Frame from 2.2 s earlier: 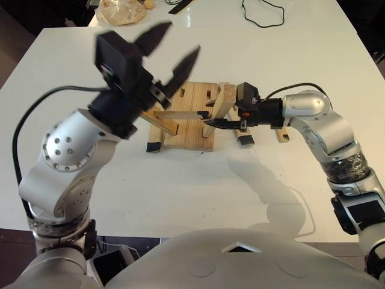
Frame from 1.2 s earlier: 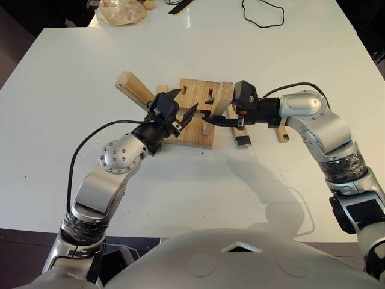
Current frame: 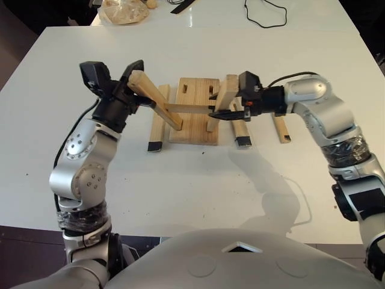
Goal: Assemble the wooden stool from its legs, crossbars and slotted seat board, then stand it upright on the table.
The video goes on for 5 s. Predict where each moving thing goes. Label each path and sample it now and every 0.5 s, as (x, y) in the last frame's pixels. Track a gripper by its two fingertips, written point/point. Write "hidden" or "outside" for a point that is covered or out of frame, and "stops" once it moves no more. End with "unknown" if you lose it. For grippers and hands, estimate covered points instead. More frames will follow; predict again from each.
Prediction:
slotted wooden seat board: (196, 110) (195, 111) (194, 113) (197, 111) (201, 110) (201, 110) (201, 111) (202, 111) (200, 113) (194, 118) (189, 126)
wooden stool leg: (155, 100) (155, 102) (155, 104) (163, 103) (171, 103) (171, 104) (170, 105) (170, 105) (166, 105) (149, 105) (132, 105)
wooden stool leg: (223, 102) (224, 103) (224, 104) (231, 100) (239, 95) (238, 96) (238, 98) (238, 98) (234, 101) (215, 115) (191, 131)
short wooden crossbar: (189, 109) (190, 110) (190, 111) (197, 109) (204, 106) (204, 107) (203, 109) (203, 109) (200, 110) (183, 117) (165, 124)
left gripper: (142, 60)/(141, 69) (131, 79)/(132, 86) (120, 98)/(123, 102) (141, 92)/(143, 96) (146, 85)/(148, 90) (132, 67)/(134, 72) (118, 48)/(121, 54) (161, 34)/(164, 37) (182, 43)/(185, 45) (157, 94)/(160, 96) (140, 137)/(142, 138)
right gripper: (208, 114)/(209, 98) (235, 106)/(242, 90) (261, 98)/(276, 81) (252, 94)/(266, 86) (248, 86)/(261, 81) (256, 59)/(265, 55) (264, 31)/(270, 30) (233, 33)/(236, 30) (213, 50)/(215, 47) (207, 96)/(208, 92) (193, 130)/(194, 126)

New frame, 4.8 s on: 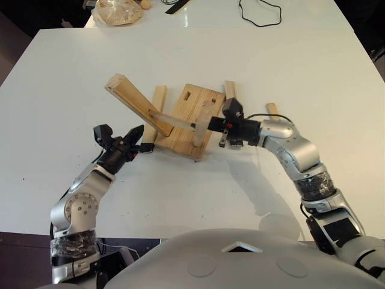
slotted wooden seat board: (190, 122) (188, 130) (187, 133) (188, 133) (197, 126) (198, 125) (196, 127) (198, 124) (201, 119) (203, 122) (205, 122)
wooden stool leg: (138, 105) (128, 107) (127, 109) (129, 109) (150, 79) (157, 71) (160, 69) (177, 62) (219, 55) (229, 60) (231, 60)
wooden stool leg: (203, 123) (181, 139) (176, 144) (179, 144) (159, 123) (149, 115) (143, 112) (146, 95) (167, 60) (175, 59) (176, 60)
short wooden crossbar: (173, 121) (158, 127) (154, 129) (157, 128) (160, 105) (160, 97) (159, 95) (167, 84) (194, 65) (202, 67) (203, 68)
wooden leg with black tip: (154, 119) (148, 116) (126, 122) (114, 126) (113, 126) (112, 125) (111, 125) (111, 124) (110, 124) (109, 125) (107, 124)
wooden leg with black tip: (233, 114) (235, 115) (236, 116) (240, 117) (257, 121) (261, 122) stops
left gripper: (142, 125)/(144, 126) (134, 146)/(137, 148) (137, 152)/(140, 154) (163, 164)/(166, 166) (161, 144)/(163, 147) (168, 144)/(170, 147) (180, 152)/(182, 154) (187, 148)/(189, 150) (177, 126)/(179, 127) (165, 125)/(167, 127) (148, 118)/(151, 117)
right gripper: (203, 123)/(204, 120) (197, 109)/(199, 106) (215, 96)/(216, 94) (223, 106)/(225, 103) (237, 122)/(238, 119) (234, 119)/(235, 117) (225, 112)/(227, 110) (222, 109)/(223, 107) (225, 125)/(226, 122) (246, 125)/(247, 123) (266, 125)/(274, 122)

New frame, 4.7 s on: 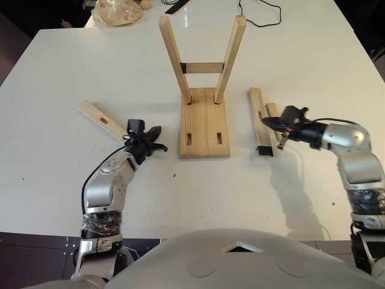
short wooden crossbar: (278, 123) (278, 123) (277, 123) (269, 95) (256, 48) (244, 1) (227, 8) (217, 32) (210, 42) (204, 45) (129, 45)
left gripper: (159, 126)/(162, 127) (140, 112)/(143, 111) (132, 105)/(136, 103) (141, 80)/(147, 79) (156, 40)/(167, 39) (171, 0)/(186, 0) (191, 0)/(199, 0) (197, 0)/(211, 0) (200, 2)/(209, 3) (191, 4)/(199, 7) (111, 20)/(122, 23)
right gripper: (261, 120)/(262, 118) (269, 127)/(282, 124) (269, 131)/(287, 128) (262, 104)/(278, 101) (254, 58)/(265, 54) (246, 11)/(253, 7) (241, 40)/(248, 31) (238, 68)/(244, 58) (235, 76)/(240, 69) (237, 64)/(243, 60) (242, 45)/(248, 44)

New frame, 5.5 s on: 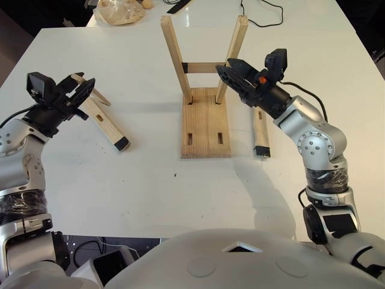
wooden leg with black tip: (103, 123) (104, 123) (121, 125) (140, 128) (144, 130) (144, 131) (145, 127) (146, 123) (142, 120) stops
short wooden crossbar: (91, 90) (76, 98) (101, 108) (119, 105) (125, 110) (129, 115) (130, 110) (131, 105) (128, 103) stops
left gripper: (84, 73)/(95, 78) (70, 81)/(81, 87) (95, 92)/(105, 98) (114, 89)/(122, 95) (122, 94)/(130, 101) (127, 100)/(134, 107) (128, 94)/(135, 101) (129, 89)/(136, 96) (115, 117)/(127, 124) (82, 16)/(100, 20) (93, 31)/(110, 32)
right gripper: (215, 66)/(228, 59) (215, 73)/(227, 66) (217, 75)/(229, 68) (220, 75)/(232, 70) (220, 76)/(232, 72) (220, 78)/(232, 74) (220, 80)/(231, 76) (219, 81)/(230, 78) (227, 87)/(239, 85) (228, 88)/(239, 85) (225, 88)/(236, 85)

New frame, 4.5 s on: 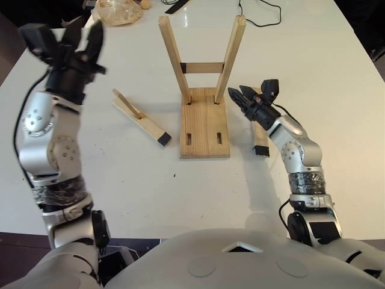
left gripper: (82, 16)/(100, 20) (93, 31)/(110, 32) (100, 46)/(116, 44) (106, 53)/(120, 51) (93, 33)/(109, 30) (113, 47)/(127, 46) (120, 52)/(134, 51) (124, 52)/(138, 51) (74, 21)/(92, 20) (101, 82)/(116, 79) (148, 135)/(159, 128)
right gripper: (228, 88)/(239, 85) (225, 88)/(236, 85) (223, 88)/(235, 85) (223, 91)/(235, 87) (223, 92)/(235, 89) (223, 93)/(234, 90) (223, 94)/(234, 91) (222, 95)/(234, 92) (223, 95)/(235, 92) (229, 98)/(241, 96) (231, 101)/(243, 99)

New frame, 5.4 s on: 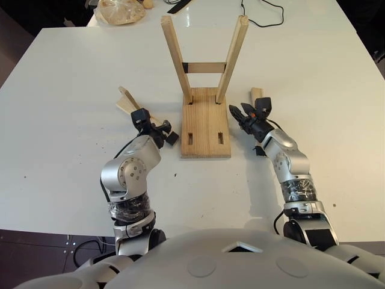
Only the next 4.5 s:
wooden leg with black tip: (147, 121) (144, 122) (141, 122) (128, 104) (128, 51) (153, 24) (218, 45) (244, 50) (254, 51) (256, 53)
short wooden crossbar: (133, 103) (131, 102) (127, 101) (107, 87) hidden hidden (158, 13) (172, 30) (178, 38) (186, 43)
left gripper: (152, 132)/(161, 123) (141, 136)/(154, 132) (135, 134)/(149, 131) (123, 117)/(136, 113) (118, 48)/(134, 47) (144, 25)/(166, 24) (187, 67)/(209, 87) (201, 84)/(219, 105) (203, 91)/(220, 113) (203, 88)/(217, 111)
right gripper: (229, 105)/(241, 103) (229, 105)/(241, 103) (230, 104)/(242, 103) (228, 66)/(244, 61) (223, 25)/(240, 22) (220, 0)/(232, 0) (241, 31)/(245, 7) (235, 58)/(222, 33) (234, 58)/(223, 39) (232, 59)/(227, 42)

